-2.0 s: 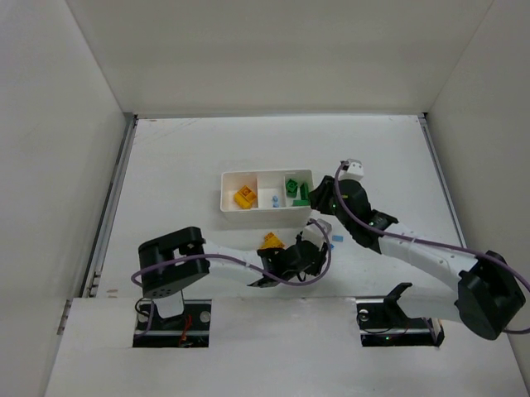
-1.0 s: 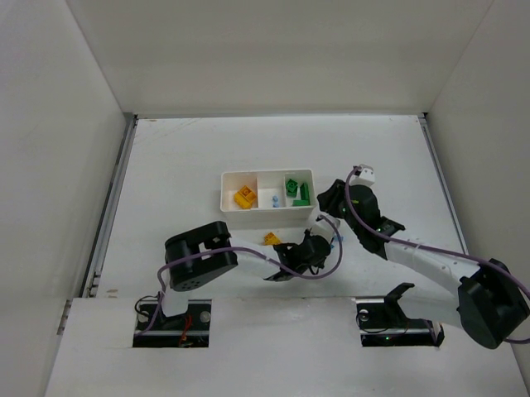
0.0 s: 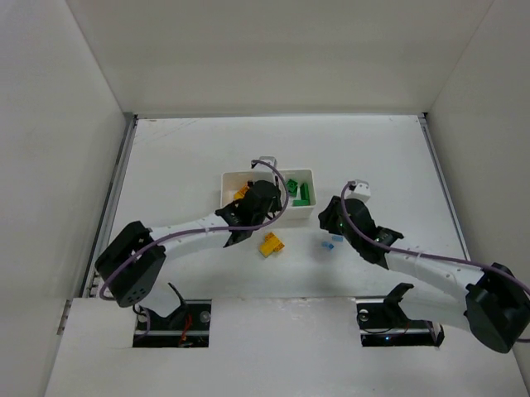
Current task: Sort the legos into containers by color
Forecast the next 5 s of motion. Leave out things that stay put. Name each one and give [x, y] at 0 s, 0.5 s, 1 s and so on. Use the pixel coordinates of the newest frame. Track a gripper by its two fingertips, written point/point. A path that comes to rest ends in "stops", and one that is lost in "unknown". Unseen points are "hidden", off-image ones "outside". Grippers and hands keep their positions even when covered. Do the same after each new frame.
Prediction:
small light blue lego: [328, 246] hidden hidden [332, 249] hidden hidden hidden hidden hidden hidden [296, 227]
robot's left gripper: [275, 191]/[280, 192] [269, 188]/[275, 189] [270, 186]/[280, 187] [274, 210]/[284, 212] [310, 243]/[322, 251] [330, 241]/[341, 249] [330, 246]/[339, 252] [327, 247]/[335, 253] [330, 247]/[334, 250] [319, 250]/[323, 253] [296, 230]/[301, 233]
robot's right gripper: [320, 215]/[328, 216] [322, 234]/[330, 235] [322, 240]/[328, 241] [323, 238]/[326, 238] [334, 206]/[337, 206] [340, 200]/[343, 201] [345, 195]/[348, 196] [343, 192]/[346, 193] [342, 190]/[345, 191] [340, 189]/[343, 190] [298, 187]/[301, 188]

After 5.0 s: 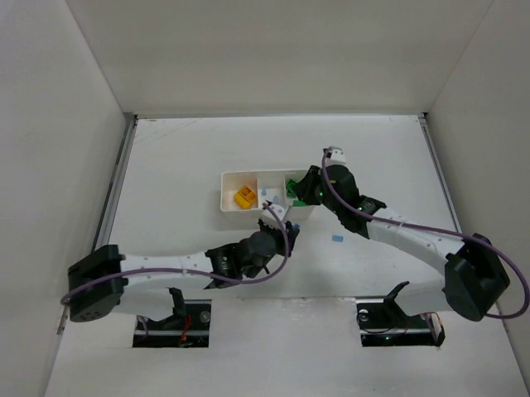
small light blue lego: [296, 227] [259, 200] [263, 198] hidden hidden [268, 198] [268, 198] [268, 198] [268, 198] [268, 198] hidden
orange-yellow lego brick: hidden [274, 241] [274, 241] [274, 241] [274, 241] [274, 241] hidden [272, 226] [272, 224] [273, 221] [261, 204]
yellow lego brick: hidden [267, 247] [267, 247] [267, 247] [267, 247] [267, 247] [267, 243] [265, 232] [265, 228] [262, 226] [246, 217]
green lego plate: hidden hidden hidden hidden hidden hidden hidden hidden hidden [263, 222] [248, 216]
robot's left gripper: [293, 226]/[298, 228] [255, 201]/[260, 202] [265, 195]/[270, 195] [269, 189]/[277, 189] [264, 187]/[276, 187] [241, 217]/[252, 216] [238, 247]/[252, 245] [247, 243]/[261, 238] [257, 236]/[267, 231] [258, 232]/[264, 229] [235, 226]/[241, 223]
robot's right gripper: [295, 186]/[297, 187] [275, 188]/[282, 188] [289, 191]/[293, 191] [291, 221]/[300, 220] [269, 253]/[285, 244] [272, 254]/[285, 246] [271, 250]/[280, 245] [272, 235]/[279, 232] [271, 238]/[278, 234] [272, 236]/[279, 233] [268, 212]/[275, 209]

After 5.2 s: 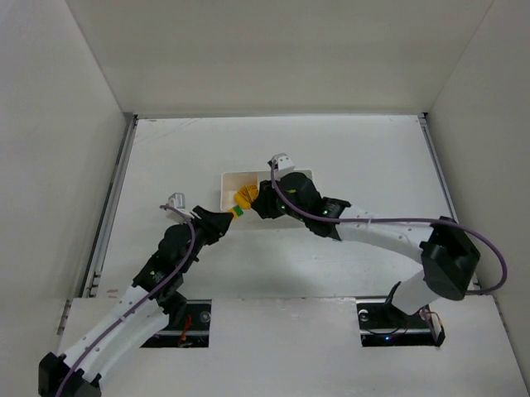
yellow lego brick: [234, 213] [235, 210] [249, 220] [272, 240] [273, 242] [273, 243] [273, 239] [274, 226] [268, 197] [265, 192] [272, 191]
green lego plate: [237, 211] [238, 208] [239, 206] hidden hidden hidden hidden hidden [263, 198] stops
robot's left gripper: [223, 216]/[230, 213] [215, 207]/[221, 203] [240, 219]/[245, 215] [270, 241]/[275, 237] [274, 243]/[277, 238] [270, 244]/[273, 239] [270, 244]/[273, 239] [255, 213]/[259, 209] [267, 221]/[276, 219] [269, 207]/[275, 206] [273, 206]/[276, 205]
robot's right gripper: [253, 204]/[260, 201] [243, 197]/[255, 194] [271, 217]/[281, 211] [265, 249]/[276, 231] [266, 252]/[277, 232] [269, 250]/[277, 238] [271, 247]/[276, 239] [274, 229]/[281, 223] [265, 197]/[273, 195] [264, 195]/[273, 194] [270, 195]/[278, 195]

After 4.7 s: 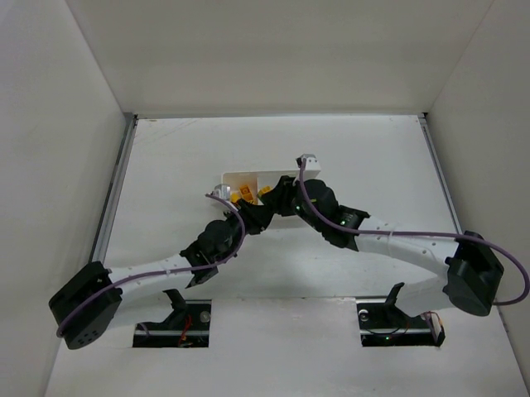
flat light blue lego plate: hidden [338, 238] [338, 238] [338, 238] [338, 238] [338, 238] [338, 238] [338, 238] [337, 238] [333, 238] [317, 242]
yellow lego brick: [265, 192] [277, 190] [291, 182] [247, 189] [238, 200] hidden [238, 201] stops
green lego plate: [263, 198] [269, 198] [252, 196] [229, 190] [240, 193] [286, 184] [304, 193] stops
robot's left gripper: [269, 205]/[275, 204] [271, 207]/[274, 206] [253, 204]/[257, 203] [231, 198]/[234, 197] [239, 202]/[243, 201] [285, 192]/[289, 191] [297, 190]/[305, 189] [287, 191]/[298, 191] [257, 202]/[268, 202] [250, 204]/[260, 204] [246, 202]/[256, 202]
robot's right gripper: [263, 195]/[271, 195] [275, 194]/[282, 194] [287, 187]/[294, 188] [249, 188]/[256, 188] [257, 182]/[267, 182] [320, 185]/[324, 186] [328, 194]/[338, 197] [340, 217]/[340, 217] [340, 227]/[346, 230] [337, 232]/[341, 235] [308, 234]/[312, 237]

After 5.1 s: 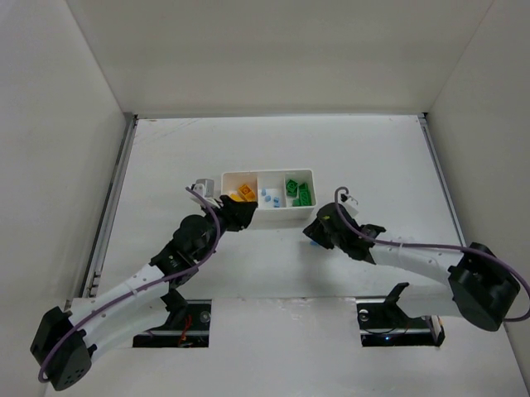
flat light blue lego plate: [316, 242] hidden hidden hidden hidden hidden [316, 261] hidden hidden hidden hidden
robot's right gripper: [305, 230]/[311, 234] [309, 235]/[320, 235] [310, 248]/[320, 240] [308, 243]/[316, 235] [303, 249]/[314, 241] [300, 258]/[309, 253] [307, 252]/[320, 248] [318, 268]/[318, 268] [321, 263]/[321, 263] [325, 256]/[325, 256] [318, 242]/[324, 244]

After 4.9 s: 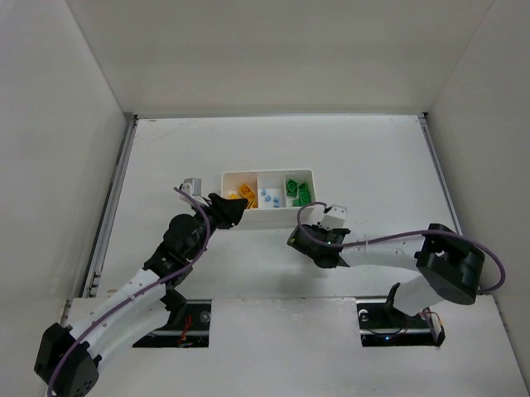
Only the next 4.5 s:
robot's left gripper: [237, 199]/[245, 198] [237, 200]/[246, 199] [237, 200]/[246, 199] [237, 199]/[246, 198] [236, 198]/[245, 198] [232, 198]/[241, 197] [202, 196]/[219, 190] [189, 201]/[212, 189] [177, 218]/[200, 201] [165, 233]/[186, 212]
robot's right gripper: [318, 245]/[319, 246] [312, 251]/[329, 254] [309, 253]/[316, 253] [305, 259]/[314, 259] [310, 265]/[313, 265] [299, 241]/[301, 241] [271, 189]/[273, 189] [267, 182]/[281, 181] [337, 192]/[341, 192] [353, 202]/[375, 215]

